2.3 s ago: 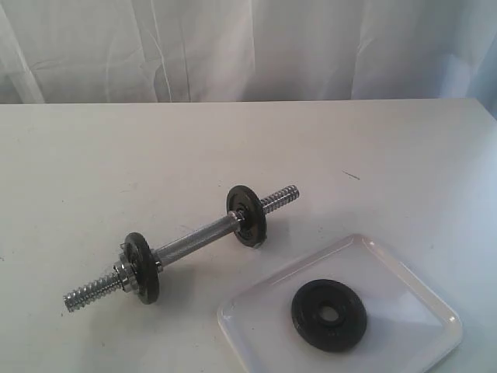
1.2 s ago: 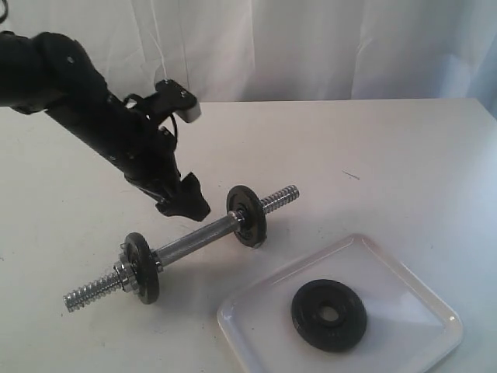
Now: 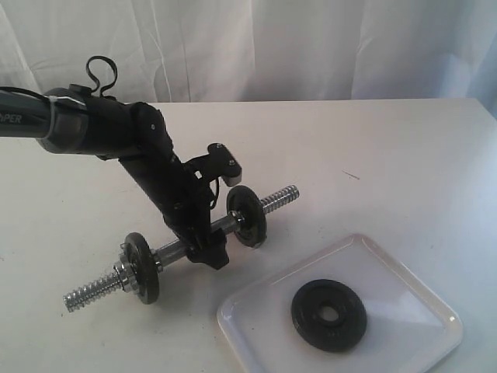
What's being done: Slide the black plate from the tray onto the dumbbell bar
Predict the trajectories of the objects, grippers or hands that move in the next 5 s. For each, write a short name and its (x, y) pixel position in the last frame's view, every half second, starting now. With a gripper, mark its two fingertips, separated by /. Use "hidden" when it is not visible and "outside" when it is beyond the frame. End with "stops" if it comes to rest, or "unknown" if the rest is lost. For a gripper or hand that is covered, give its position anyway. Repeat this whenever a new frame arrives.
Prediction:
chrome dumbbell with black plates: (189, 244) (184, 237) (182, 234) (180, 242) (167, 245) (168, 260) (177, 281) (173, 286) (165, 289) stops
robot's left gripper: (201, 230)/(226, 268) (205, 234)/(223, 259) (207, 242)/(218, 257) (210, 241)/(222, 255) (192, 236)/(204, 251) (181, 253)/(194, 270) (207, 270)/(219, 291) (204, 272)/(216, 294) (192, 274)/(204, 297) stops
robot's right gripper: outside outside outside outside outside outside outside outside outside outside (360, 173)/(390, 168)

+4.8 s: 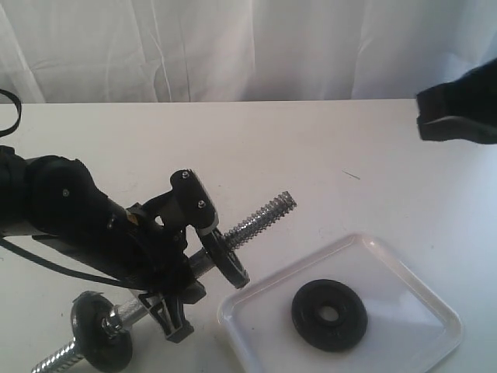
chrome dumbbell with black plates: (162, 291) (162, 289) (165, 283) (153, 269) (141, 258) (134, 252) stops
robot's left gripper: (192, 274)/(204, 296) (192, 272)/(205, 293) (193, 266)/(206, 287) (192, 253)/(205, 274) (160, 229)/(174, 245) stops
robot's right gripper: (414, 135)/(415, 135) (321, 227)/(382, 220) (318, 291)/(372, 259) (297, 299)/(349, 257) (295, 295)/(347, 255) (300, 321)/(351, 279) (284, 330)/(332, 281) (284, 331)/(332, 281) (294, 330)/(342, 279) (297, 342)/(344, 291) (299, 349)/(347, 300)

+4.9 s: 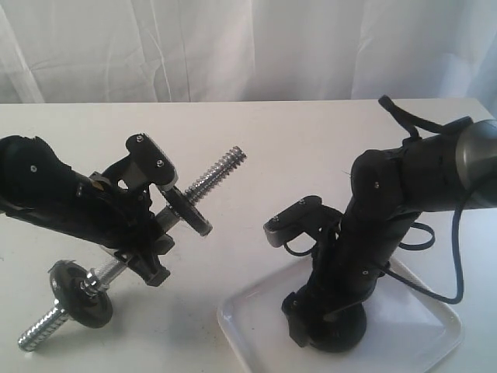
black weight plate: (329, 315) (329, 315) (329, 315) (329, 315) (329, 315) (329, 315) (329, 314) (329, 314) (330, 312) (332, 304) (334, 295)
robot's right gripper: (298, 348)/(346, 299) (303, 353)/(350, 302) (316, 360)/(360, 305) (313, 358)/(358, 304) (302, 353)/(351, 304) (301, 352)/(350, 304) (301, 353)/(350, 304) (303, 358)/(352, 308) (305, 353)/(352, 311) (301, 356)/(356, 321) (309, 344)/(368, 319)

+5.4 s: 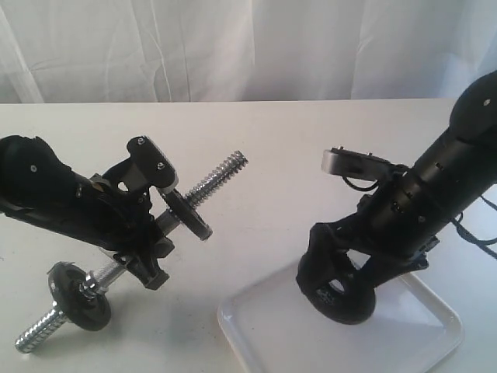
chrome dumbbell with black plates: (132, 253) (131, 258) (132, 261) (136, 267) (141, 273) (144, 276) (145, 275) (142, 277) (141, 279) (143, 281) (142, 271)
black weight plate: (336, 288) (322, 237) (325, 173) (318, 180) (312, 186) (304, 189) (292, 189) (278, 193) (269, 199) (268, 203) (261, 190)
robot's left gripper: (160, 232)/(174, 249) (159, 237)/(173, 254) (162, 241)/(176, 259) (173, 252)/(185, 272) (172, 257)/(183, 279) (172, 258)/(182, 280) (172, 255)/(182, 277) (168, 260)/(177, 284) (169, 260)/(178, 283) (178, 261)/(187, 285) (178, 246)/(189, 270)
robot's right gripper: (302, 291)/(359, 288) (292, 226)/(336, 246) (299, 159)/(335, 186) (300, 180)/(337, 206) (299, 176)/(334, 200) (271, 184)/(307, 205) (268, 177)/(302, 199) (249, 188)/(284, 206) (245, 190)/(279, 206) (243, 196)/(274, 215) (229, 186)/(263, 200)

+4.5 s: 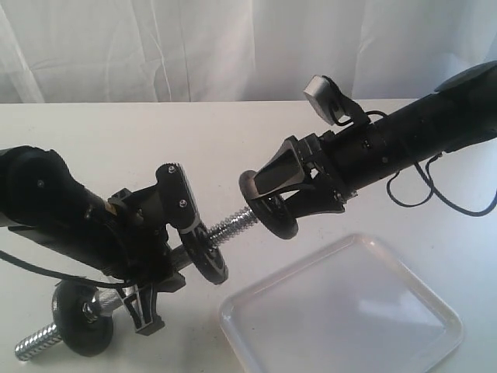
chrome dumbbell with black plates: (143, 282) (142, 271) (140, 263) (140, 256) (148, 244) (154, 238) (154, 239) (154, 239) (153, 240) (147, 262) (143, 274)
black weight plate: (269, 204) (262, 191) (257, 184) (254, 178) (243, 177) (236, 180) (237, 181) (237, 181) (233, 187) (219, 225) (210, 245)
robot's left gripper: (178, 262)/(187, 286) (178, 247)/(188, 271) (184, 224)/(196, 247) (184, 221)/(196, 244) (192, 200)/(206, 222) (193, 202)/(206, 224) (193, 203)/(206, 225) (193, 203)/(206, 225) (193, 206)/(205, 228) (190, 228)/(200, 252) (187, 242)/(197, 267)
robot's right gripper: (243, 197)/(274, 216) (229, 187)/(263, 200) (225, 180)/(260, 194) (223, 177)/(258, 191) (207, 171)/(240, 189) (208, 173)/(241, 190) (208, 173)/(241, 190) (208, 173)/(241, 190) (208, 170)/(242, 193) (254, 144)/(281, 168) (276, 174)/(294, 182)

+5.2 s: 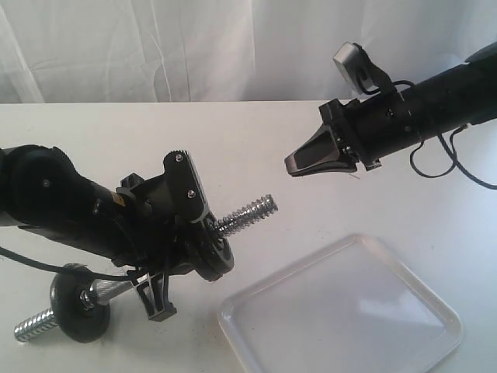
chrome dumbbell with black plates: (143, 273) (151, 266) (185, 240) (209, 225) (241, 223) (251, 226) (261, 230) stops
black weight plate: (209, 243) (217, 237) (248, 210) (273, 198) (306, 200) (315, 207) (326, 211) (325, 210) stops
robot's left gripper: (187, 242)/(197, 266) (196, 240)/(205, 264) (228, 212)/(239, 232) (247, 203)/(259, 221) (281, 201)/(293, 219) (288, 209)/(301, 227) (298, 210)/(311, 228) (298, 210)/(311, 227) (298, 210)/(312, 227) (298, 212)/(313, 227) (298, 215)/(314, 230)
robot's right gripper: (285, 171)/(286, 171) (321, 156)/(321, 156) (351, 199)/(351, 199) (387, 203)/(387, 203) (394, 207)/(394, 207) (396, 212)/(396, 212) (396, 218)/(396, 218) stops

